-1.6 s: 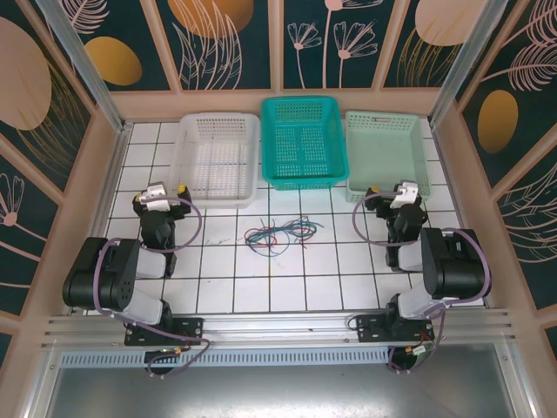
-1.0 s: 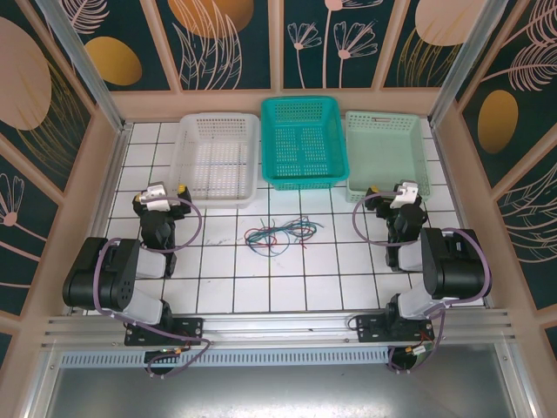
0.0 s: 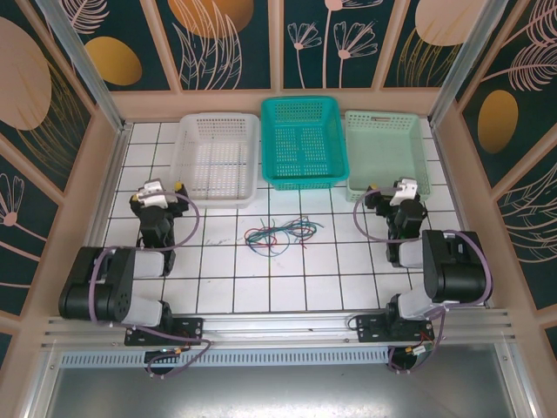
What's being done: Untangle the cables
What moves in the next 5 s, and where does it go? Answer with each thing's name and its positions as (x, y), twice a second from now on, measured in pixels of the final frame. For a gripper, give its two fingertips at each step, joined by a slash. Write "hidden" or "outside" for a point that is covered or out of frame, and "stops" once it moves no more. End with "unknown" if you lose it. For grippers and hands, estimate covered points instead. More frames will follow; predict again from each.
red cable: (275, 236) (275, 236) (275, 236) (275, 236) (275, 236) (275, 236) (277, 235) (280, 237) (284, 239) (287, 242) (289, 244)
robot's left gripper: (144, 191)/(175, 184) (139, 193)/(168, 180) (212, 210)/(237, 212) (245, 230)/(262, 238) (253, 234)/(267, 241) (251, 233)/(265, 239) (249, 236)/(262, 243) (249, 235)/(254, 238) (256, 229)/(266, 236) (285, 249)/(295, 262) (288, 240)/(299, 255)
robot's right gripper: (376, 185)/(403, 188) (349, 176)/(370, 177) (308, 194)/(325, 192) (296, 208)/(311, 206) (305, 224)/(319, 221) (307, 229)/(318, 227) (312, 226)/(313, 226) (320, 229)/(320, 229) (315, 238)/(315, 238) (313, 242)/(313, 242) (310, 243)/(310, 243)

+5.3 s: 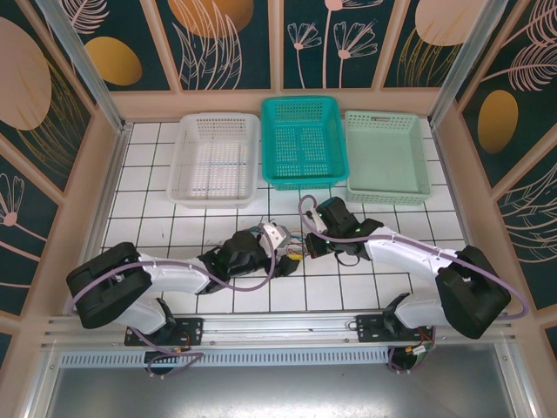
red cable: (290, 244) (296, 246) (297, 242) (285, 242) (281, 236) (282, 232) (284, 228) (285, 226) (281, 224) (282, 223) (292, 212)
tangled bundle of blue, green and red cables: (284, 240) (291, 241) (300, 235) (296, 240) (293, 239) (293, 239) (297, 236) (302, 231) (302, 230) (301, 235) (297, 243)
robot's left gripper: (290, 241)/(301, 257) (298, 248)/(299, 248) (285, 250)/(285, 251) (270, 246)/(270, 246) (267, 227)/(268, 227) (266, 222)/(267, 222) (266, 221)/(266, 221) (261, 222)/(261, 222) (246, 216)/(246, 216) (240, 203)/(252, 204) (240, 199)/(266, 206)
robot's right gripper: (309, 244)/(309, 244) (316, 243)/(316, 243) (336, 241)/(337, 241) (330, 237)/(343, 238) (313, 240)/(331, 235) (294, 230)/(317, 219) (282, 222)/(297, 213) (276, 219)/(293, 209) (284, 218)/(285, 218) (281, 230)/(282, 229) (291, 219)/(291, 219)

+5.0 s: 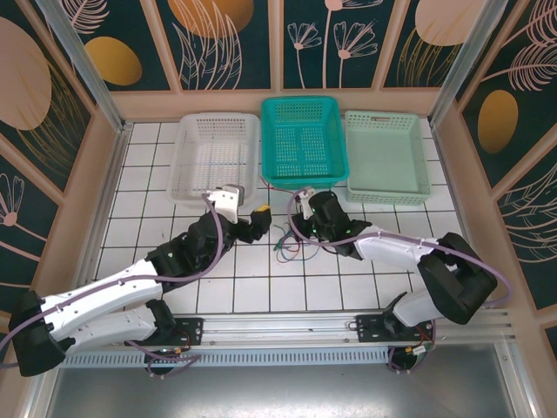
red cable: (292, 212) (292, 212) (293, 211) (302, 207) (311, 204) (319, 207) (327, 211) (331, 214) (322, 206) (325, 209) (329, 212)
tangled bundle of blue, green and red cables: (297, 243) (294, 245) (295, 245) (298, 245) (300, 247) (300, 250) stops
robot's left gripper: (240, 199)/(266, 206) (261, 221)/(280, 230) (282, 234)/(294, 243) (293, 235)/(298, 240) (292, 232)/(293, 232) (271, 231)/(271, 231) (261, 230)/(265, 232) (226, 216)/(245, 222) (278, 235)/(288, 247) (288, 251)/(296, 263) (287, 251)/(294, 262)
robot's right gripper: (291, 219)/(292, 219) (292, 220)/(293, 220) (294, 219)/(295, 219) (298, 213)/(299, 213) (301, 212)/(302, 212) (320, 216)/(321, 216) (324, 216)/(324, 216) (330, 217)/(330, 218) (322, 210)/(322, 210) stops

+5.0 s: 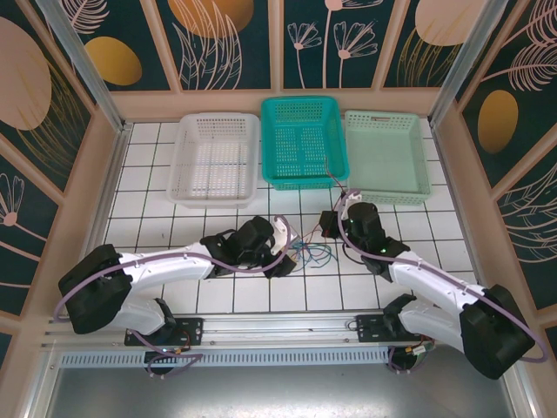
red cable: (329, 212) (331, 213) (330, 213) (331, 213) (331, 212) (334, 212) (339, 215) (345, 221) (348, 221) (338, 216) (329, 207)
robot's left gripper: (286, 252)/(294, 263) (286, 256)/(294, 265) (290, 259)/(296, 267) (293, 261)/(295, 264) (296, 259)/(297, 260) (299, 258)/(299, 258) (292, 245)/(293, 245) (279, 232)/(279, 232) (273, 227)/(273, 228) (251, 215)/(270, 222) (298, 221)/(311, 229)
robot's right gripper: (322, 213)/(323, 213) (324, 212)/(324, 212) (323, 213)/(324, 213) (324, 211)/(324, 212) (325, 211)/(326, 211) (326, 210)/(327, 210) (336, 213)/(337, 213) (341, 224)/(341, 224) (343, 226)/(343, 226) (338, 211)/(338, 211) (335, 199)/(336, 199)

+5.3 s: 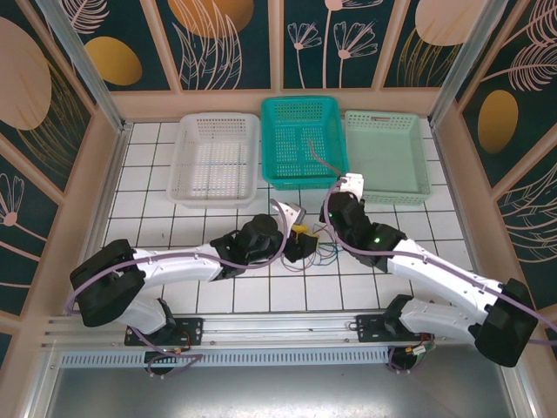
red cable: (326, 201) (317, 206) (310, 205) (316, 205) (330, 204) (335, 202) (330, 201) (328, 200) (332, 199) (345, 202) (359, 211)
tangled bundle of blue, green and red cables: (309, 251) (309, 251) (309, 251) (310, 250) (315, 248) (319, 248) (321, 249) (323, 250) (324, 249) (321, 249) (314, 248)
robot's left gripper: (308, 229)/(319, 237) (306, 232)/(317, 239) (305, 236)/(315, 244) (318, 236)/(327, 244) (334, 231)/(343, 241) (345, 227)/(352, 237) (325, 230)/(333, 237) (306, 235)/(314, 239) (314, 233)/(321, 237) (310, 236)/(310, 236) (290, 222)/(291, 222)
robot's right gripper: (335, 194)/(336, 194) (336, 196)/(337, 196) (333, 193)/(333, 192) (337, 193)/(337, 193) (354, 193)/(355, 193) (365, 193)/(366, 193) (348, 192)/(349, 192) (341, 191)/(342, 191) (339, 189)/(340, 189) (355, 191)/(356, 192) (367, 209)/(367, 209)

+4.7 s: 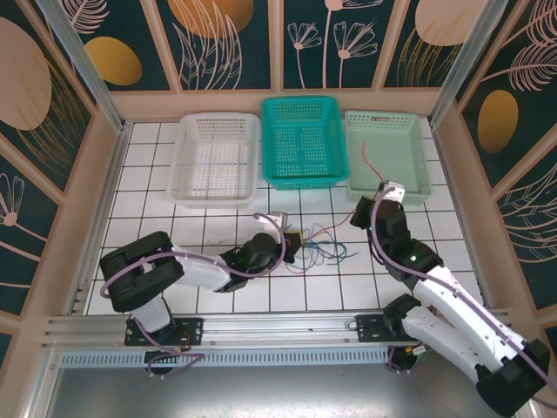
red cable: (355, 206) (362, 214) (345, 202) (330, 192) (327, 193) (324, 193) (342, 166) (343, 132) (327, 127) (319, 131) (317, 139)
robot's left gripper: (300, 233)/(300, 233) (283, 222)/(283, 222) (278, 218)/(295, 218) (296, 219)/(312, 225) (314, 226)/(326, 235) (313, 231)/(324, 239) (291, 227)/(306, 236) (257, 216)/(281, 224) (244, 218)/(270, 223) (249, 216)/(276, 222) (253, 213)/(280, 220)
robot's right gripper: (365, 198)/(365, 198) (366, 209)/(366, 210) (359, 198)/(359, 198) (341, 182)/(342, 182) (345, 177)/(346, 177) (340, 181)/(340, 181) (362, 157)/(363, 156) (351, 119)/(351, 119) (324, 114)/(325, 114) (322, 138)/(324, 138) (309, 133)/(326, 132)

